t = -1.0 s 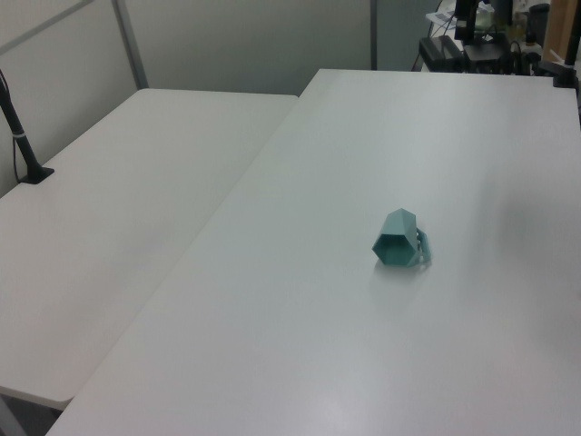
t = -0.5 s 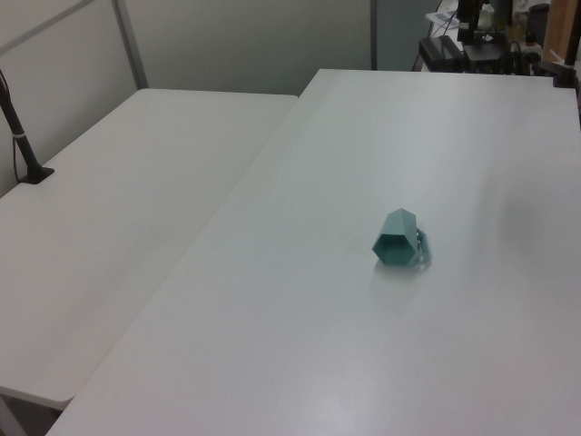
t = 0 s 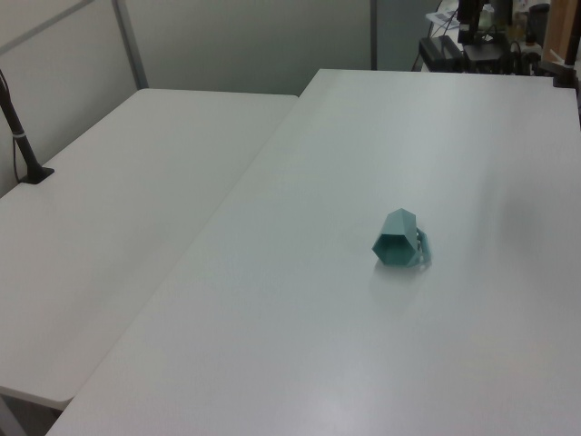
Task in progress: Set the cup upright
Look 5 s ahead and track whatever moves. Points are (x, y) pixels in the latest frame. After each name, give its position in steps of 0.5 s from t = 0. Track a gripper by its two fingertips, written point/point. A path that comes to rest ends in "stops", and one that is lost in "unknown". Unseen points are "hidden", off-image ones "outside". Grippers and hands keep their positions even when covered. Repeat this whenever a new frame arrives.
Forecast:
gripper: (472, 31)/(464, 42) (462, 44)/(453, 58) (431, 71)/(419, 96) (411, 105)/(398, 138) (399, 154)/(388, 197) (396, 184)/(386, 229) (391, 194)/(382, 239) (394, 213)/(388, 258) (395, 215)/(389, 257) (396, 223)/(395, 232) (397, 224)/(397, 232)

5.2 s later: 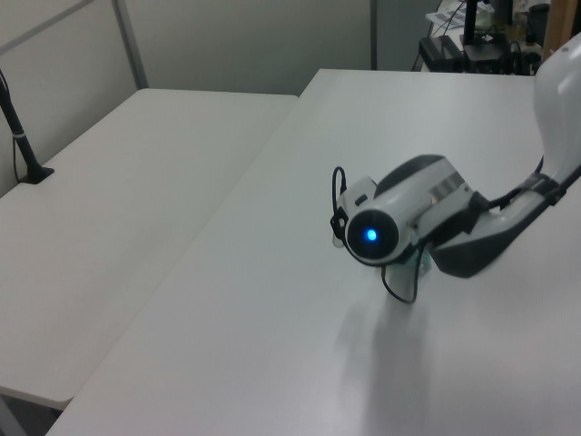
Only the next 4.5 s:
teal hexagonal cup: (399, 239) (390, 212) (380, 179) (388, 157) (400, 151) (400, 171) (401, 175) (402, 180) stops
gripper: (397, 222)/(396, 228) (391, 195)/(391, 197) (384, 157)/(383, 159) (393, 138)/(393, 139) (408, 136)/(407, 137) (409, 155)/(408, 156) (408, 159)/(407, 160) (417, 155)/(401, 166) (422, 127)/(401, 142) (452, 69)/(438, 82)

